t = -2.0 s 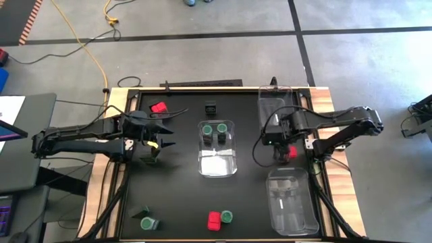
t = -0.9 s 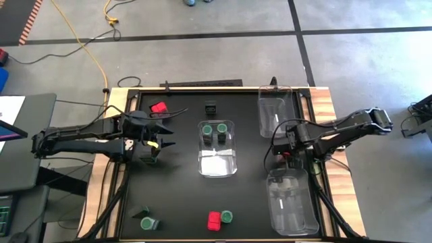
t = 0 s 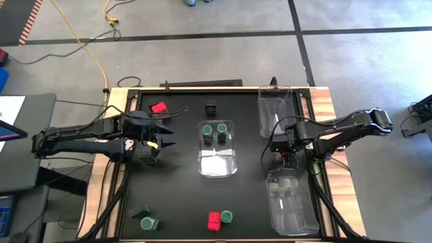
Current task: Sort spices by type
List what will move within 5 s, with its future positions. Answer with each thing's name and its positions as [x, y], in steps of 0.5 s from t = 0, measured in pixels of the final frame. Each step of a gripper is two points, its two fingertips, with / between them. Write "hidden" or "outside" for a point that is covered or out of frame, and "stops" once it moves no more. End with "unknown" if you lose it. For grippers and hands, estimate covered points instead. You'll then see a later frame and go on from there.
red-capped spice jar: [289, 153] [288, 153] [287, 154] [286, 154] [284, 155] [279, 157] [270, 150] [266, 130] [268, 114] [271, 105] [272, 103]
robot's right gripper: [287, 158]/[287, 145] [283, 158]/[284, 142] [288, 159]/[287, 143] [290, 159]/[290, 144] [285, 158]/[286, 147] [282, 157]/[283, 147] [275, 154]/[276, 144] [258, 131]/[263, 121] [274, 108]/[277, 98] stops

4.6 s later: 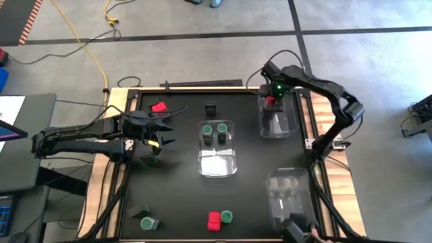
robot's left gripper: [174, 130]/[176, 140] [174, 130]/[176, 140] [174, 130]/[176, 140] [174, 130]/[176, 140] [174, 130]/[176, 140] [175, 129]/[177, 138] [167, 129]/[170, 139] [166, 131]/[168, 141] [156, 132]/[158, 141] [146, 142]/[147, 152] [143, 149]/[142, 158]
robot's right gripper: [273, 104]/[273, 95] [273, 105]/[274, 96] [271, 104]/[273, 94] [272, 104]/[274, 94] [273, 96]/[279, 85] [253, 102]/[263, 96] [244, 136]/[254, 128] [249, 155]/[259, 147] [248, 144]/[254, 137] stops

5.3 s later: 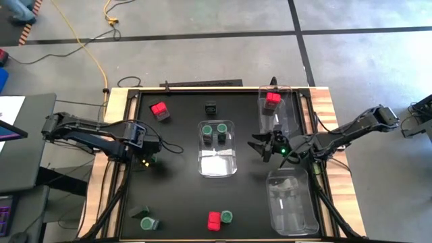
dark green spice box: [149, 159] [150, 159] [178, 151] [205, 156] [227, 160] [229, 161] [231, 161] [233, 162] [235, 160] [238, 159] [241, 158]
robot's left gripper: [142, 152]/[142, 161] [143, 155]/[143, 160] [173, 147]/[174, 152] [218, 149]/[220, 154] [220, 158]/[222, 164] [218, 158]/[220, 164] [221, 158]/[221, 165] [224, 158]/[224, 164] [227, 157]/[227, 163] [227, 156]/[227, 162] [229, 154]/[230, 160]
robot's right gripper: [247, 142]/[251, 135] [247, 139]/[251, 132] [259, 144]/[260, 132] [261, 166]/[262, 152] [236, 165]/[237, 150] [227, 164]/[226, 149] [229, 165]/[228, 150] [229, 164]/[228, 149] [231, 164]/[230, 149] [234, 162]/[234, 147] [245, 157]/[245, 142]

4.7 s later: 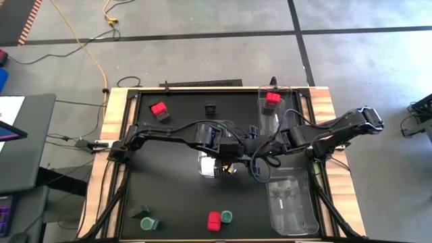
dark green spice box: [239, 159] [243, 157] [247, 156] [249, 155] [251, 153] [254, 153] [269, 152] [280, 153] [281, 161] [276, 152] [265, 148]
robot's left gripper: [227, 154]/[227, 161] [232, 153]/[233, 160] [235, 152]/[236, 159] [239, 152]/[239, 158] [241, 151]/[241, 158] [241, 150]/[242, 158] [240, 143]/[243, 156] [241, 142]/[243, 156] [224, 133]/[229, 144] [228, 135]/[233, 143] [238, 136]/[239, 150]
robot's right gripper: [235, 160]/[235, 146] [247, 157]/[248, 143] [243, 159]/[243, 145] [242, 157]/[243, 142] [244, 157]/[244, 143] [245, 155]/[245, 148] [258, 151]/[259, 144] [279, 152]/[281, 146] [279, 158]/[281, 152] [275, 150]/[278, 144] [264, 146]/[266, 140]

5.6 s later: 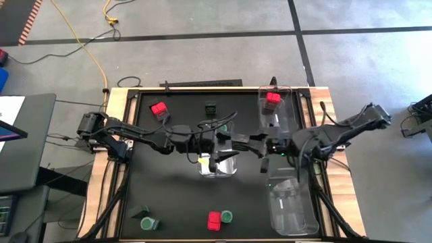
dark green spice box: [240, 142] [235, 143] [235, 143] [233, 142] [225, 141] [218, 141] [214, 139] [213, 139] [213, 140] [219, 144] [249, 162]
robot's left gripper: [239, 138]/[239, 153] [239, 143]/[239, 151] [239, 143]/[239, 150] [239, 143]/[238, 150] [225, 141]/[226, 148] [213, 139]/[213, 145] [212, 140]/[212, 147] [214, 142]/[213, 149] [213, 141]/[213, 149] [214, 137]/[215, 149] [214, 141]/[214, 153]
robot's right gripper: [240, 143]/[241, 136] [234, 144]/[236, 136] [234, 144]/[236, 134] [235, 143]/[238, 127] [249, 149]/[251, 131] [222, 148]/[226, 132] [214, 146]/[218, 131] [216, 148]/[218, 135] [216, 145]/[217, 138] [223, 144]/[225, 136] [277, 161]/[278, 154]

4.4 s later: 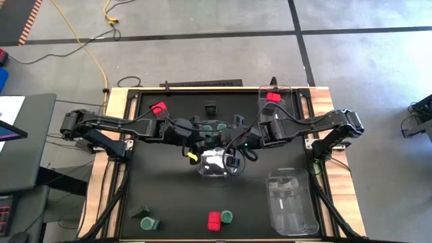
dark green spice box: [213, 140] [243, 158] [272, 176] [277, 180] stops
robot's right gripper: [217, 145]/[219, 137] [268, 152]/[270, 144] [289, 182]/[289, 174] [286, 188]/[285, 180] [282, 188]/[282, 180] [286, 187]/[285, 180] [294, 186]/[293, 178] [293, 186]/[292, 177] [295, 187]/[294, 178] stops

